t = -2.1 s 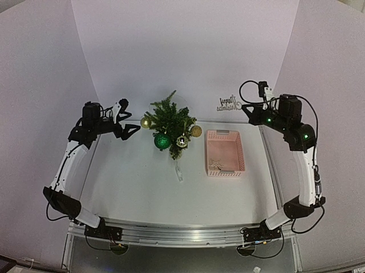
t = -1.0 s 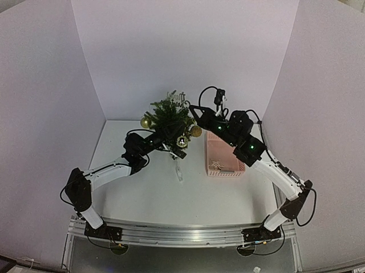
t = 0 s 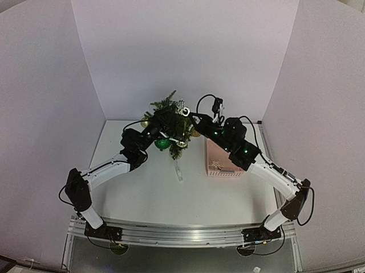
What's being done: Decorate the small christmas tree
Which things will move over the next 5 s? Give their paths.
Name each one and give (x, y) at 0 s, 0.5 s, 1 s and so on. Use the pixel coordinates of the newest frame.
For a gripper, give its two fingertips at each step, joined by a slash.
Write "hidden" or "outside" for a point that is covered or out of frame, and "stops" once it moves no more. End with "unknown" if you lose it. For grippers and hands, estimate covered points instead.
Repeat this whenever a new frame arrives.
gold Merry Christmas sign: (177, 107) (176, 106) (176, 106) (170, 107) (163, 108) (157, 110) (155, 109) (154, 108) (153, 107) (154, 113) (162, 128)
left gripper: (176, 112)/(168, 107) (176, 111)/(169, 107) (173, 110)/(172, 109) (167, 110)/(166, 110) (161, 110)/(160, 110) (155, 110)/(155, 111) (153, 109)/(153, 111) (151, 109)/(151, 111) (149, 109)/(149, 110) (147, 107)/(150, 115) (142, 111)/(148, 128)
right gripper: (188, 113)/(188, 114) (189, 111)/(189, 113) (188, 110)/(188, 113) (190, 111)/(189, 115) (193, 111)/(190, 118) (195, 112)/(190, 120) (181, 114)/(176, 122) (164, 116)/(159, 124) (153, 118)/(149, 123) (154, 124)/(153, 126) (168, 137)/(168, 139)

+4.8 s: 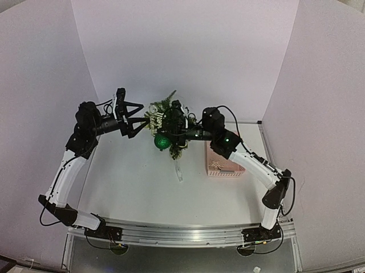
gold Merry Christmas sign: (156, 120) (167, 137) (162, 154) (162, 153) (162, 151) (163, 148) (164, 146) (163, 135) (165, 121) (168, 114) (170, 112)
left gripper: (144, 106)/(150, 120) (142, 119)/(146, 138) (153, 137)/(153, 152) (156, 141)/(156, 149) (157, 141)/(156, 146) (157, 142)/(156, 144) (155, 142)/(155, 143) (155, 131)/(155, 133) (157, 119)/(157, 121) (160, 113)/(160, 115) (161, 113)/(161, 114)
right gripper: (158, 130)/(157, 131) (175, 146)/(175, 148) (167, 161)/(167, 163) (167, 160)/(167, 162) (167, 157)/(167, 159) (168, 154)/(166, 157) (170, 150)/(164, 156) (185, 128)/(177, 137) (194, 114)/(183, 124) (195, 113)/(184, 122) (195, 113)/(183, 121)

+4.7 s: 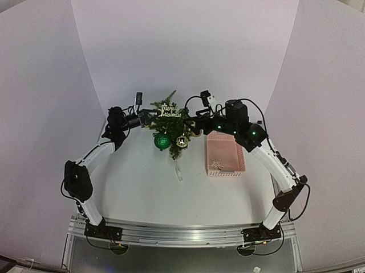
left gripper: (161, 111)/(161, 113) (162, 113)/(162, 115) (163, 115)/(163, 117) (164, 117)/(164, 119) (164, 119)/(164, 121) (164, 118)/(165, 122) (162, 118)/(165, 122) (160, 118)/(162, 122) (142, 112)/(146, 117) (119, 107)/(126, 112) (113, 114)/(121, 116)
right gripper: (196, 113)/(184, 121) (195, 113)/(183, 121) (194, 114)/(183, 122) (193, 114)/(182, 122) (193, 114)/(182, 122) (192, 115)/(182, 123) (192, 115)/(181, 123) (194, 115)/(183, 122) (212, 129)/(202, 133) (228, 152)/(221, 154) (227, 165)/(220, 169)

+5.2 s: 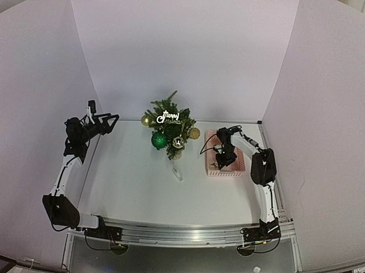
gold star tree topper: (216, 164) (216, 164) (215, 163) (215, 163) (214, 160) (226, 162) (234, 163) (238, 161) (236, 153) (228, 133) (194, 129)
left gripper: (111, 114)/(119, 116) (112, 114)/(120, 116) (112, 114)/(120, 115) (112, 114)/(120, 115) (112, 114)/(120, 115) (112, 114)/(120, 115) (112, 114)/(120, 115) (112, 114)/(120, 115) (112, 113)/(120, 115) (112, 112)/(120, 114) (136, 111)/(143, 120)
right gripper: (225, 165)/(219, 169) (224, 167)/(217, 170) (222, 168)/(216, 169) (220, 168)/(218, 168) (219, 164)/(217, 165) (226, 166)/(224, 167) (235, 166)/(232, 166) (238, 165)/(236, 165) (237, 157)/(235, 157) (231, 139)/(229, 139) (197, 135)/(196, 135)

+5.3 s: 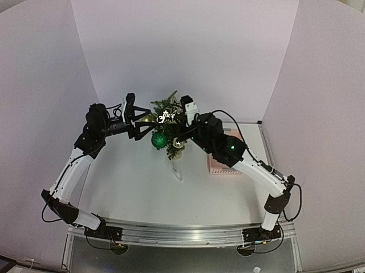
gold star tree topper: (174, 129) (165, 123) (160, 119) (159, 119) (158, 113) (162, 104) (169, 101) (174, 99) stops
left gripper: (151, 111)/(157, 124) (153, 111)/(157, 119) (154, 111)/(157, 115) (154, 112)/(155, 114) (152, 109)/(153, 111) (155, 102)/(155, 104) (163, 99)/(163, 101) (170, 97)/(170, 99) stops
right gripper: (177, 134)/(176, 135) (168, 128)/(167, 129) (162, 125)/(161, 127) (161, 127)/(154, 130) (174, 114)/(162, 122) (182, 101)/(175, 112) (187, 107)/(179, 118) (200, 113)/(188, 123) stops

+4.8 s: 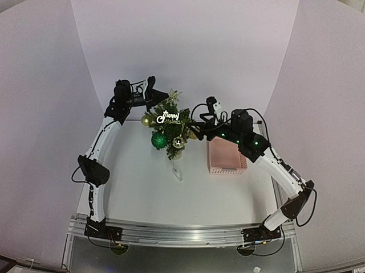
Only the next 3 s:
left gripper: (169, 94)/(169, 97) (169, 97)/(169, 99) (169, 98)/(169, 100) (169, 96)/(170, 102) (155, 97)/(160, 107) (123, 104)/(134, 113) (102, 142)/(113, 140)
right gripper: (200, 115)/(187, 124) (200, 117)/(187, 125) (200, 118)/(187, 126) (200, 119)/(187, 127) (212, 123)/(201, 133) (241, 134)/(235, 144) (253, 161)/(248, 171)

